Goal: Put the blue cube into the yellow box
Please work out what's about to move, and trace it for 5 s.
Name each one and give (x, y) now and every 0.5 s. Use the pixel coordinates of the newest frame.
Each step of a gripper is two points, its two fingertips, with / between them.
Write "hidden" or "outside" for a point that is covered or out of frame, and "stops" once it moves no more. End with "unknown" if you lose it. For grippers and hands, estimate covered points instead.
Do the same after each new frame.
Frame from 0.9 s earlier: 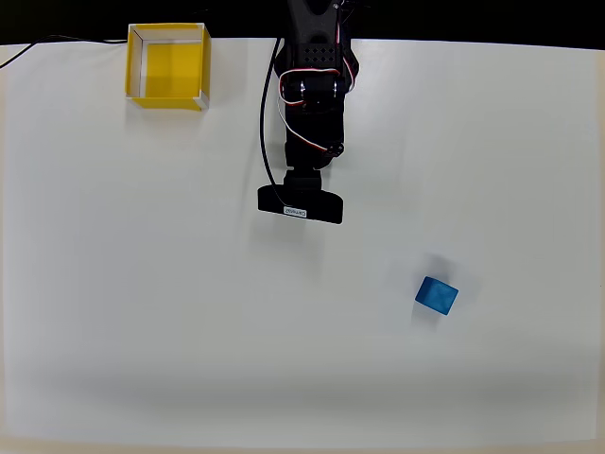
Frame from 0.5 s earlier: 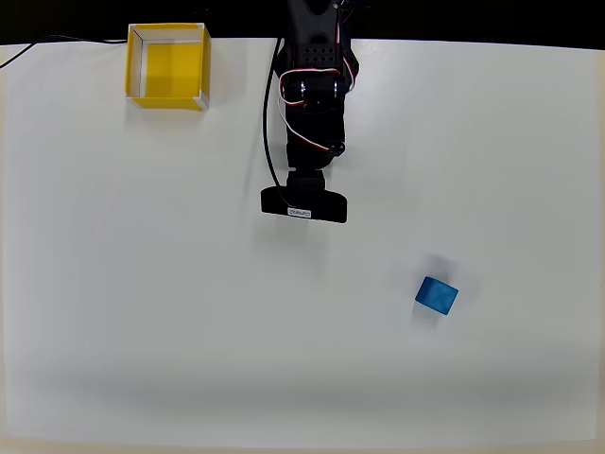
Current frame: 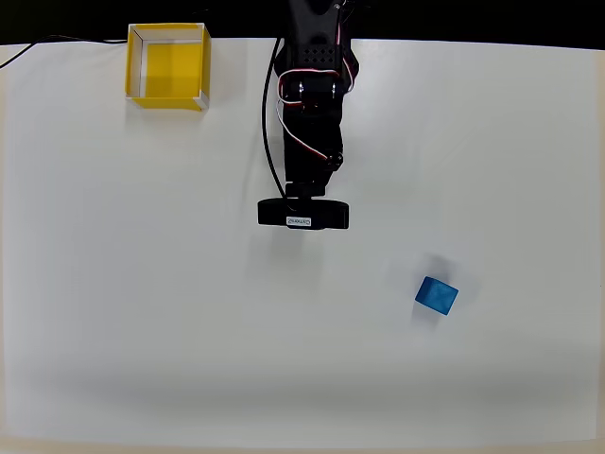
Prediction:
blue cube: (437, 295) (437, 295) (437, 295) (437, 295) (437, 295) (437, 295) (437, 298) (441, 302) (383, 346) (242, 331) (132, 259)
gripper: (306, 192)/(306, 192) (304, 257)/(328, 257) (356, 292)/(409, 283) (396, 314)/(446, 299) (418, 312)/(466, 293) (425, 323)/(472, 305) (434, 324)/(467, 310) (435, 323)/(457, 313) (376, 365)/(400, 360) (234, 371)/(260, 380) (95, 257)/(109, 280)

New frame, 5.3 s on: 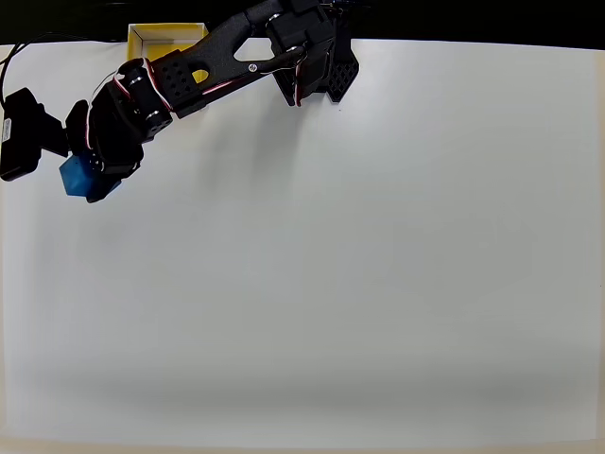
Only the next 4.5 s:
blue cube: (88, 176) (118, 93) (151, 66) (161, 56) (169, 59) hidden hidden (165, 65) stops
gripper: (81, 172)/(87, 197) (121, 81)/(123, 107) (151, 55)/(152, 80) (166, 46)/(165, 70) (167, 47)/(168, 84) (170, 40)/(170, 41) (148, 123)/(148, 123) (260, 230)/(262, 230) (302, 193)/(302, 193) (306, 172)/(306, 172)

